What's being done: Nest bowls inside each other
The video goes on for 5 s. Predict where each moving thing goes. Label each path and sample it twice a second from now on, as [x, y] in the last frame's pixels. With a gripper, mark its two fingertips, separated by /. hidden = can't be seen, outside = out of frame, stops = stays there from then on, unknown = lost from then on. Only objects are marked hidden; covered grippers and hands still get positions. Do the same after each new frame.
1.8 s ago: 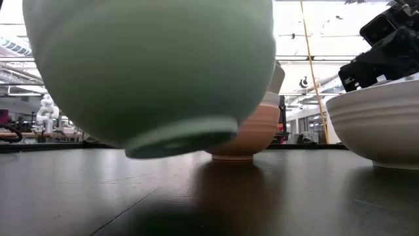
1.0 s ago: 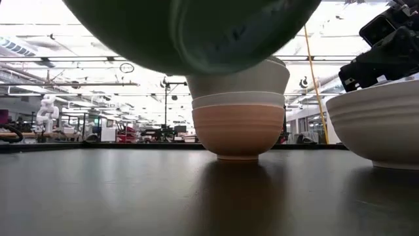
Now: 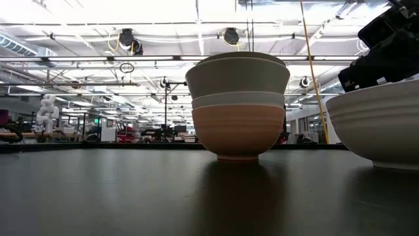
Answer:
green bowl: hidden hidden hidden [237, 18] [230, 26] [228, 58] [233, 60] [239, 62] [230, 65] [219, 68] [235, 58]
pink ribbed bowl: [238, 131] [238, 131] [238, 131] [238, 131] [238, 131] [238, 131] [240, 130] [242, 130] [234, 130] [225, 130] [242, 128]
light gray bowl: [238, 119] [238, 119] [238, 119] [238, 119] [238, 119] [238, 118] [240, 117] [242, 115] [234, 115] [225, 115] [242, 110]
beige flared bowl: [238, 90] [238, 90] [238, 90] [238, 90] [237, 91] [237, 91] [239, 88] [241, 86] [233, 86] [223, 87] [241, 78]
taupe bowl: [240, 83] [240, 83] [240, 83] [240, 83] [239, 83] [236, 83] [238, 80] [240, 77] [232, 78] [221, 81] [238, 72]
left gripper: outside outside outside [229, 13]/[218, 28] [223, 25]/[213, 39] [224, 62]/[217, 71] [228, 65]/[222, 73] [233, 68]/[227, 76] [228, 71]/[222, 78] [221, 73]/[215, 81] [235, 62]/[228, 71]

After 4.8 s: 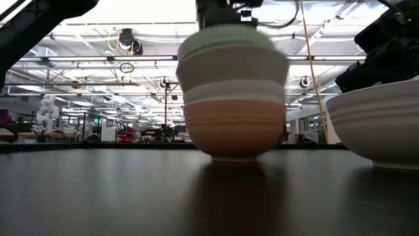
green bowl: [228, 62] [245, 51] [233, 48] [218, 55] [222, 55] stops
pink ribbed bowl: [234, 129] [254, 127] [241, 126] [225, 127] stops
light gray bowl: [234, 112] [254, 107] [241, 106] [225, 109] stops
beige flared bowl: [232, 82] [253, 71] [239, 69] [224, 75] stops
taupe bowl: [230, 77] [249, 66] [236, 64] [221, 69] stops
left gripper: [228, 67]/[223, 75] [244, 56]/[237, 66] [233, 53]/[229, 64] [221, 60]/[221, 69] [222, 55]/[226, 69] [216, 31]/[220, 52] outside outside outside [119, 0]/[100, 18] [121, 18]/[92, 35]

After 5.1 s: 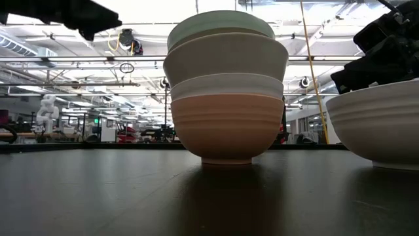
left gripper: [122, 23]/[90, 39] [120, 43]/[115, 35] [113, 54]/[108, 48] [106, 65]/[101, 60] [106, 75]/[102, 72] [108, 79]/[104, 76] stops
right gripper: [342, 102]/[332, 76] [342, 102]/[331, 76] [342, 102]/[328, 75] [342, 102]/[326, 74] [342, 102]/[325, 74] [342, 102]/[326, 75] [342, 102]/[326, 75] [338, 84]/[326, 54] [338, 77]/[330, 44] [342, 71]/[334, 42] [354, 81]/[342, 63]

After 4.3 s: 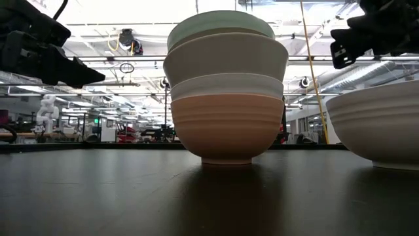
white ribbed bowl: [397, 123] [397, 123] [397, 123] [397, 123] [397, 123] [397, 123] [398, 123] [388, 86] [380, 51] [379, 34] [377, 30]
right gripper: [336, 68]/[331, 33] [349, 77]/[339, 55] [362, 87]/[347, 76] [388, 110]/[367, 102] [398, 120]/[376, 115] [399, 125]/[384, 123] [395, 125]/[390, 126] [390, 84]/[388, 91] [386, 47]/[389, 58] [388, 28]/[394, 41] [388, 24]/[395, 37]

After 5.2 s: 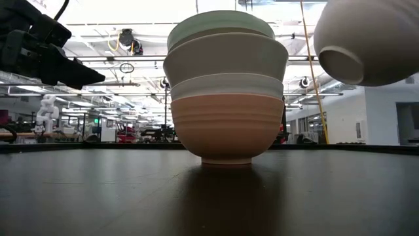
green bowl: [222, 54] [222, 54] [222, 54] [222, 54] [222, 54] [222, 54] [222, 54] [222, 54] [222, 54] [222, 54] [240, 51]
white ribbed bowl: [376, 31] [361, 30] [342, 25] [321, 15] [300, 6] [279, 2] [258, 1] [237, 0] [228, 3] [232, 15] [241, 38]
light gray bowl: [227, 109] [227, 109] [227, 109] [227, 109] [227, 109] [227, 109] [227, 109] [227, 109] [227, 109] [227, 109] [234, 104]
beige flared bowl: [226, 76] [226, 76] [226, 76] [226, 76] [226, 76] [226, 76] [226, 76] [226, 76] [226, 76] [226, 76] [236, 71]
left gripper: [105, 79]/[102, 76] [105, 79]/[102, 76] [105, 79]/[102, 76] [105, 79]/[102, 76] [105, 79]/[102, 76] [105, 79]/[102, 76] [105, 79]/[102, 76] [105, 79]/[102, 76] [105, 80]/[102, 77] [105, 87]/[102, 84] [106, 88]/[103, 85]
right gripper: [388, 25]/[394, 38] [374, 27]/[381, 40] [356, 22]/[363, 35] [335, 14]/[342, 26] [314, 5]/[321, 17] [292, 1]/[300, 13] [270, 1]/[277, 13] [247, 0]/[255, 13] [240, 5]/[247, 18] [241, 18]/[249, 29] [245, 41]/[251, 52]

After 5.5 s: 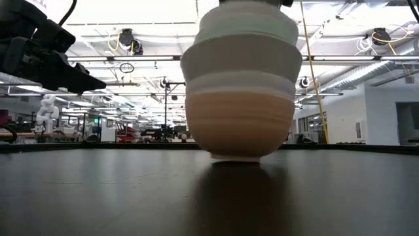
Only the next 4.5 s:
green bowl: [245, 54] [246, 56] [251, 52] [257, 51] [260, 52] [257, 53] [256, 54] [259, 52] stops
white ribbed bowl: [248, 39] [249, 30] [252, 37] [258, 38] [259, 31] [257, 34] [256, 41] [258, 45] stops
pink ribbed bowl: [240, 125] [245, 128] [251, 127] [257, 127] [260, 127] [260, 128] [261, 128] [264, 126] stops
light gray bowl: [240, 108] [245, 110] [251, 108] [257, 108] [260, 108] [260, 109] [261, 109] [264, 107] stops
beige flared bowl: [241, 75] [245, 77] [251, 74] [257, 72] [260, 73] [260, 74] [260, 74] [263, 72] stops
right gripper: [249, 43]/[254, 53] [251, 33]/[256, 44] [252, 41]/[256, 52] [256, 43]/[260, 54] [258, 34]/[262, 45] [256, 38]/[260, 49] [255, 47]/[259, 58] [256, 51]/[260, 62] [255, 43]/[262, 61] [254, 26]/[262, 51]

